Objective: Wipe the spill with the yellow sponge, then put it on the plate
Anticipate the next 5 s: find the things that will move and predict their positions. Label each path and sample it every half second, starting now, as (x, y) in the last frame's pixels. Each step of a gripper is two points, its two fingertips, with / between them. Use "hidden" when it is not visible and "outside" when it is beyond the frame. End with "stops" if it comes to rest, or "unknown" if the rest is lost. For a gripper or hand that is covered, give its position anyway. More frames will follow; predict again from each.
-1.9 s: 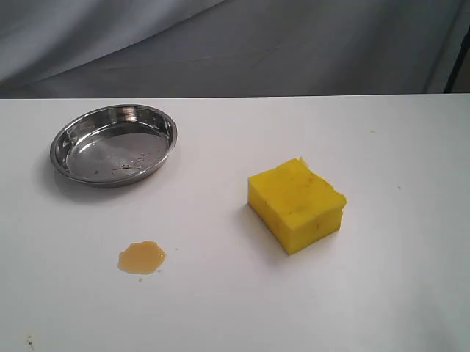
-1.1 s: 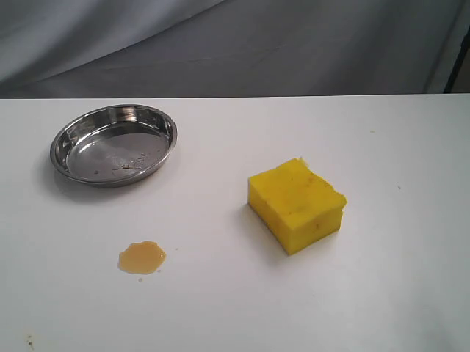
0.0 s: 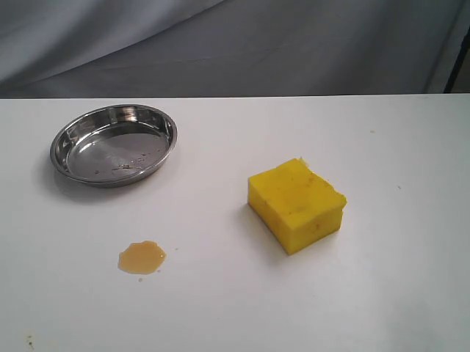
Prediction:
robot's right gripper: outside outside outside outside (365, 182)/(365, 182) (303, 177)/(303, 177) (302, 169)/(310, 164) (278, 177)/(335, 144) (278, 172)/(336, 139) (278, 173)/(336, 139) (277, 184)/(332, 152)

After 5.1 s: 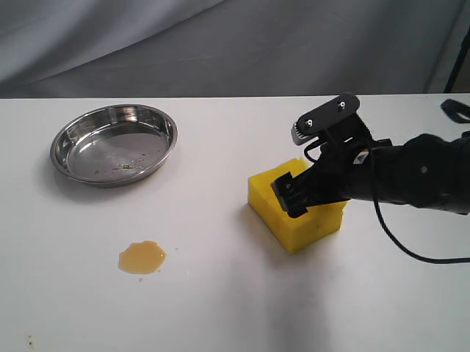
yellow sponge: (296, 205) (296, 205) (295, 203) (295, 203) (295, 203) (295, 203) (295, 203) (294, 203) (283, 205) (269, 208) (204, 222)
robot's right gripper: (278, 189)/(332, 159) (280, 201)/(333, 175) (278, 197)/(335, 180) (277, 194)/(335, 178) (256, 198)/(312, 175) (258, 193)/(313, 170) (263, 196)/(318, 172) (282, 197)/(305, 188) (284, 163)/(299, 158) (261, 199)/(273, 193) (217, 216)/(228, 208)

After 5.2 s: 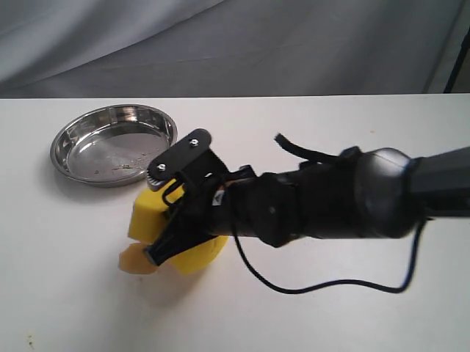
yellow sponge: (178, 228) (156, 241) (134, 255) (122, 252) (113, 245) (127, 241) (148, 230) (175, 217) (153, 248) (132, 256) (130, 232)
robot's right gripper: (173, 216)/(184, 206) (120, 241)/(130, 231) (119, 258)/(128, 248) (112, 258)/(120, 248) (99, 238)/(107, 227) (110, 252)/(118, 242) (145, 227)/(153, 219) (178, 210)/(185, 204) (155, 238)/(163, 231) (82, 289)/(89, 279) (122, 232)/(130, 226)

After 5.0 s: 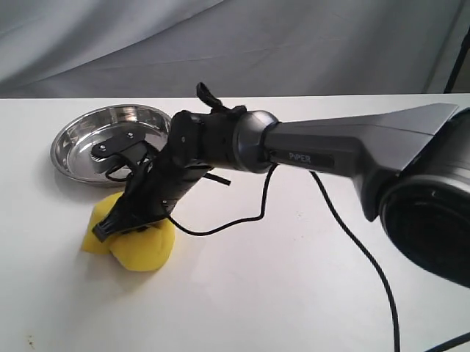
yellow sponge: (130, 232) (176, 241) (138, 254) (89, 255) (88, 179) (128, 186) (148, 231) (86, 252) (56, 244) (93, 195) (84, 165)
robot's right gripper: (122, 232)/(130, 226) (180, 242)/(187, 236) (116, 313)/(122, 306) (79, 253)/(86, 246) (76, 155)/(85, 149) (116, 177)/(123, 171) (159, 222)/(167, 219) (62, 258)/(71, 254) (14, 226)/(24, 221) (79, 192)/(85, 184) (54, 146)/(60, 139)

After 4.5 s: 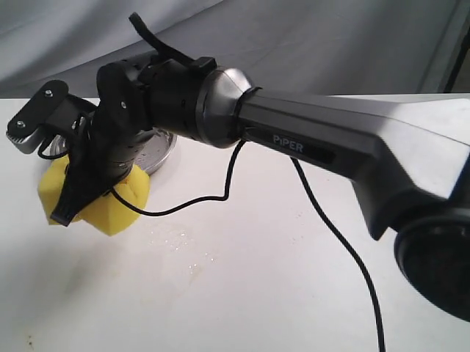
yellow sponge: (94, 193) (83, 163) (100, 116) (119, 109) (122, 133) (122, 142) stops
robot's right gripper: (81, 189)/(87, 181) (56, 147)/(62, 140) (100, 93)/(108, 90) (119, 110)/(126, 106) (100, 121)/(148, 100) (89, 116)/(144, 92) (44, 67)/(91, 40) (126, 84)/(127, 83) (205, 53)/(205, 53) (303, 26)/(303, 26) (388, 159)/(388, 159)

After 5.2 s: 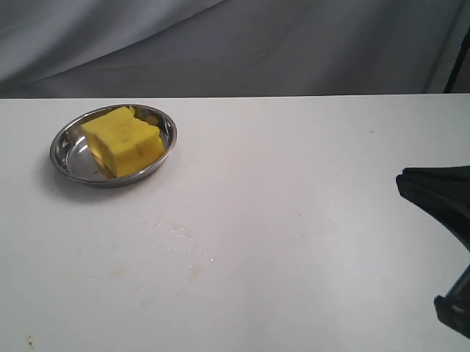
robot's right gripper: (402, 179)/(402, 179) outside outside outside outside outside outside outside stops

